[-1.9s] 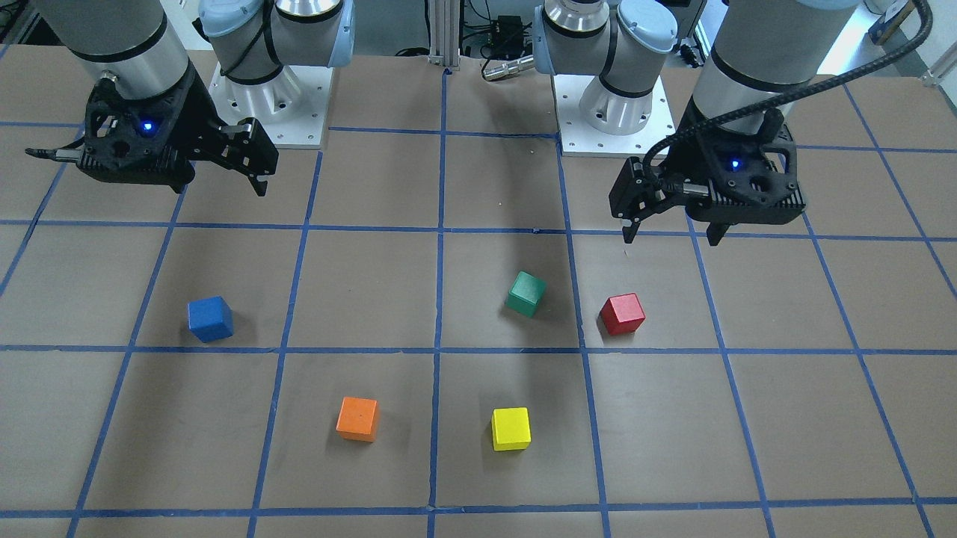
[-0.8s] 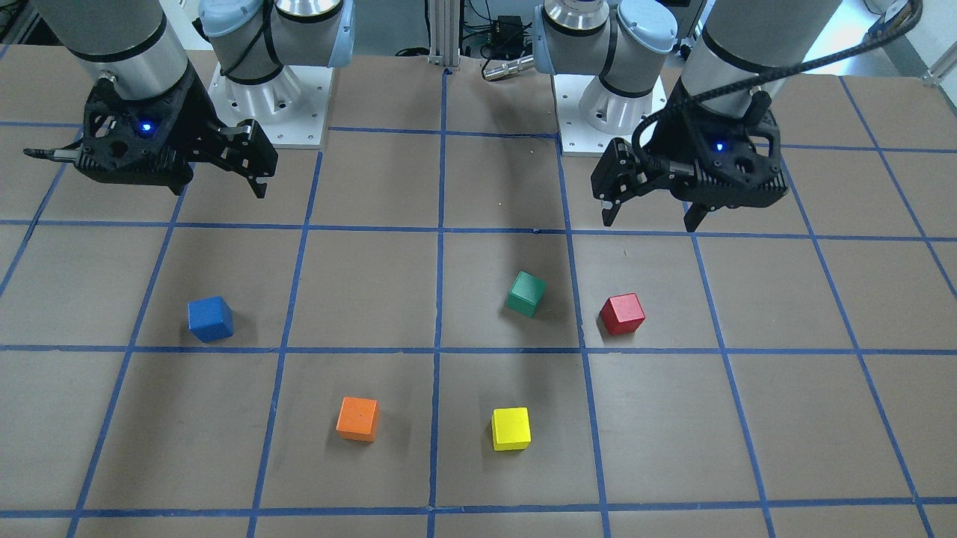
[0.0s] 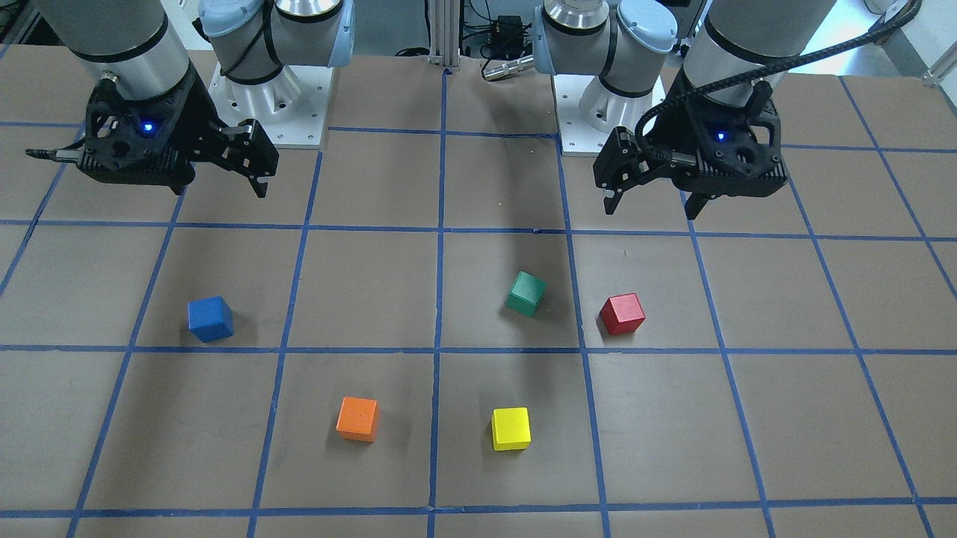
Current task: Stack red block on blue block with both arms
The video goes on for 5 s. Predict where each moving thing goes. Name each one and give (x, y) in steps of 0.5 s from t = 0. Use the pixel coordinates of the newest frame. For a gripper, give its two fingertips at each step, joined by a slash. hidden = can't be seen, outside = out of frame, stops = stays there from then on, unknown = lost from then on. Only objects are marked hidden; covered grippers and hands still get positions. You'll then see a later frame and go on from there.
red block: (622, 314) (622, 314) (622, 314) (622, 314) (623, 314) (625, 315) (620, 319) (593, 334) (564, 348) (472, 334) (438, 343)
robot's left gripper: (684, 215)/(610, 210) (690, 208)/(616, 205) (697, 207)/(625, 205) (698, 255)/(637, 258) (657, 292)/(606, 296) (644, 308)/(595, 312) (639, 318)/(610, 320) (639, 326)/(609, 328) (582, 347)/(548, 347) (484, 339)/(451, 339) (451, 346)/(419, 346)

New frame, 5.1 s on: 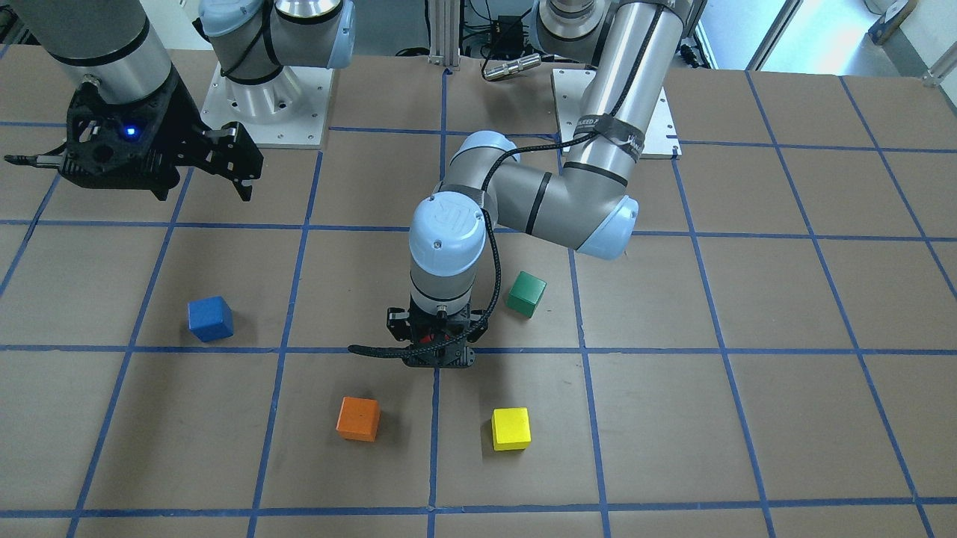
red block: (432, 345) (432, 347) (432, 348) (432, 348) (432, 348) (432, 348) (432, 348) (432, 348) (429, 350) (425, 353) (414, 353)
robot's left gripper: (450, 348)/(419, 348) (451, 351)/(419, 350) (468, 351)/(415, 350) (532, 329)/(468, 328) (636, 273)/(564, 270) (695, 217)/(620, 216) stops
robot's right gripper: (245, 195)/(169, 195) (244, 197)/(168, 196) (249, 203)/(174, 203) (263, 230)/(188, 230) (366, 282)/(297, 284) (427, 305)/(363, 308) (464, 330)/(405, 332) (465, 338)/(409, 340) (461, 340)/(407, 342) (453, 341)/(413, 342) (438, 341)/(405, 340)

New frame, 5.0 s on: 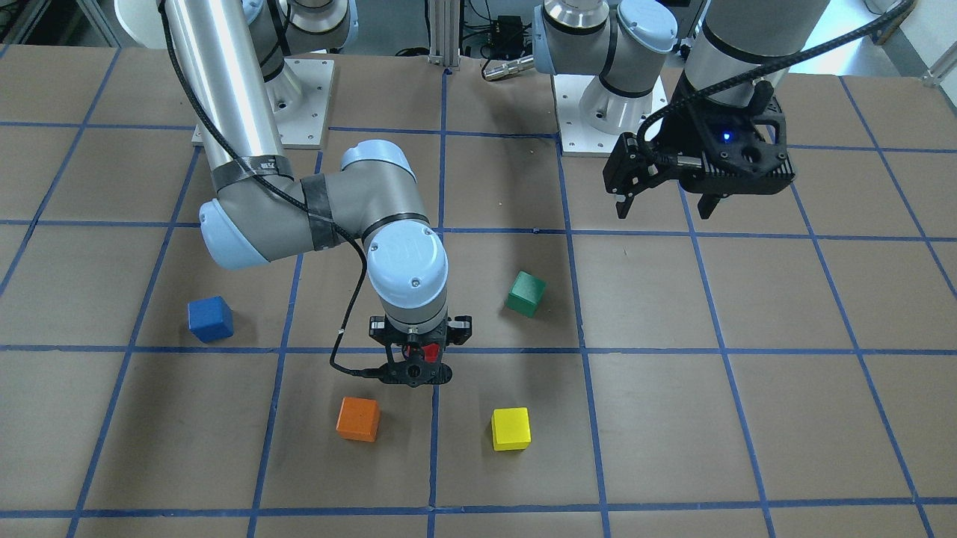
red block: (420, 356) (345, 324) (280, 303) (233, 302) (186, 301) (187, 306) (195, 312) stops
robot's right gripper: (441, 341)/(408, 341) (371, 320)/(335, 316) (280, 278)/(242, 278) (209, 272)/(171, 277) (200, 289)/(164, 296) (209, 295)/(174, 302) (215, 302)/(180, 309) (214, 300)/(180, 307) (215, 299)/(181, 306) (222, 296)/(174, 306) (208, 278)/(146, 289)

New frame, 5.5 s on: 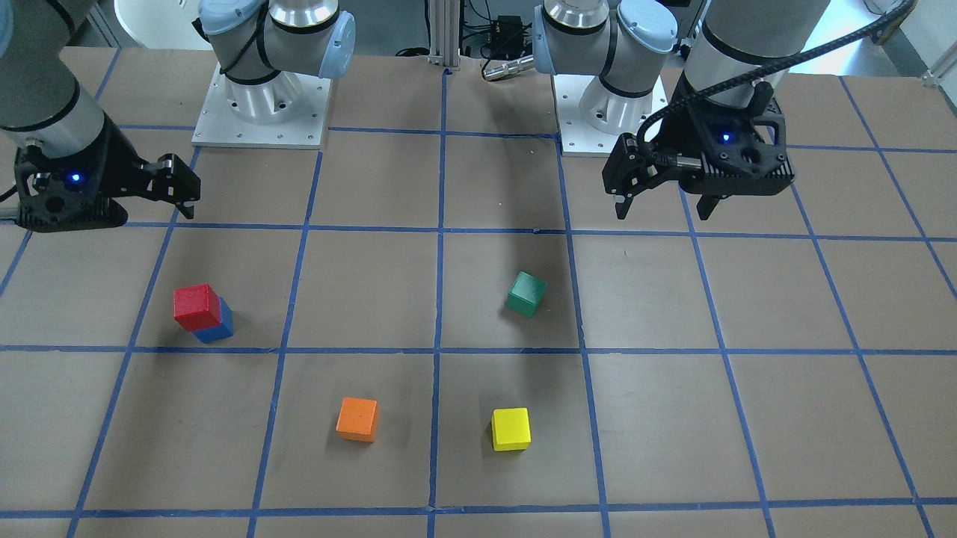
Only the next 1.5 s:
robot's right gripper: (191, 216)/(119, 222) (251, 186)/(176, 186) (276, 179)/(203, 180) (275, 178)/(200, 179)

